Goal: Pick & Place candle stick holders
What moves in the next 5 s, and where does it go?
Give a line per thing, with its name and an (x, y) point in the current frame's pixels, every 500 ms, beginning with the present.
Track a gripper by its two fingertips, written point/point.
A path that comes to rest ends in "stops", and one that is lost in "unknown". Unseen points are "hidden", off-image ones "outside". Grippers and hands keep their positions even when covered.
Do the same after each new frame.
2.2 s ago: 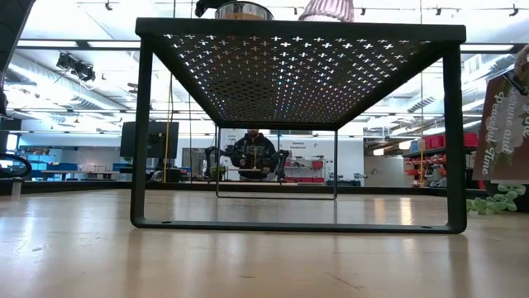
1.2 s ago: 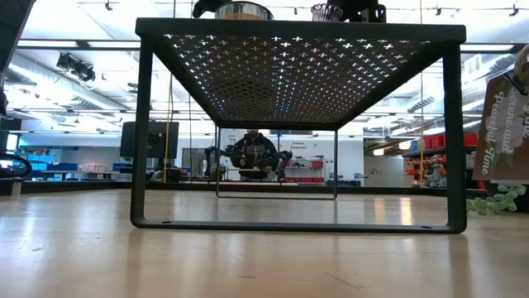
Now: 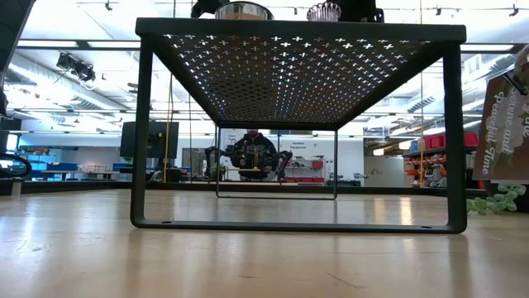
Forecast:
robot's left gripper: (233, 17)/(235, 13) outside outside outside outside outside outside outside outside outside outside
robot's right gripper: (320, 15)/(324, 24) (358, 1)/(361, 10) outside outside stops

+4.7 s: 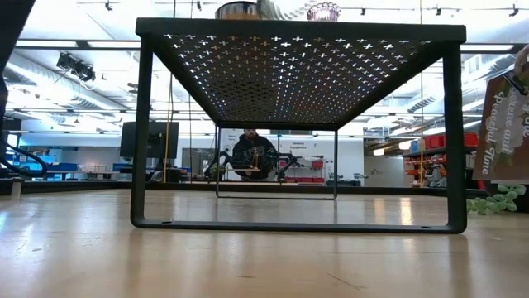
green ribbed glass candlestick holder: (281, 5) (326, 7) (316, 12) (327, 10) (339, 8) (323, 8) (301, 10) (300, 9) (301, 9) (325, 10) (341, 10)
robot's left gripper: outside outside (294, 4)/outside outside outside outside outside outside outside outside outside

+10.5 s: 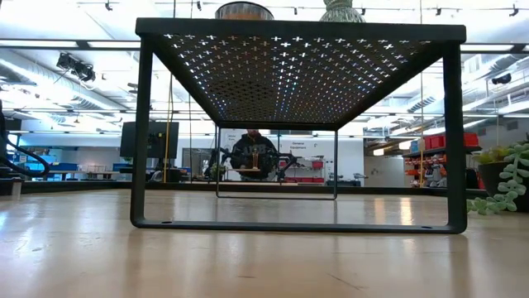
candle jar with brown tag: hidden hidden (246, 0) (241, 3) (246, 5) (255, 6) stops

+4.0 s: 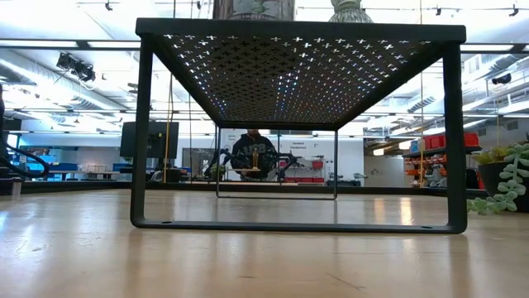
robot's left gripper: outside outside outside (126, 54)/(124, 48) (124, 84)/(125, 77) (131, 89)/(131, 86) (124, 129)/(125, 128) (139, 126)/(140, 125) (142, 127)/(142, 125) (142, 128)/(142, 125) (143, 114)/(143, 110)
robot's right gripper: outside outside outside (426, 1)/(427, 1) (432, 87)/(432, 88) (436, 102)/(436, 102) (428, 81)/(428, 82) (428, 77)/(428, 77) (434, 117)/(435, 117) (435, 144)/(435, 144) (453, 120)/(453, 121)

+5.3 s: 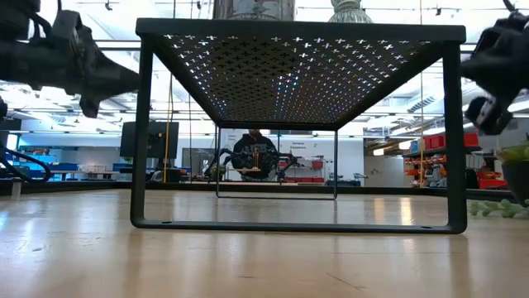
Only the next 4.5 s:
robot's left gripper: (144, 86)/(143, 81) (142, 78)/(141, 72) (141, 79)/(141, 73) (142, 79)/(141, 73) (142, 80)/(141, 74) (141, 80)/(141, 74) (142, 78)/(141, 72) stops
robot's right gripper: (455, 62)/(454, 63) (449, 28)/(449, 29) (450, 31)/(450, 32) (440, 38)/(439, 39) (431, 45)/(430, 46) (421, 67)/(421, 67) stops

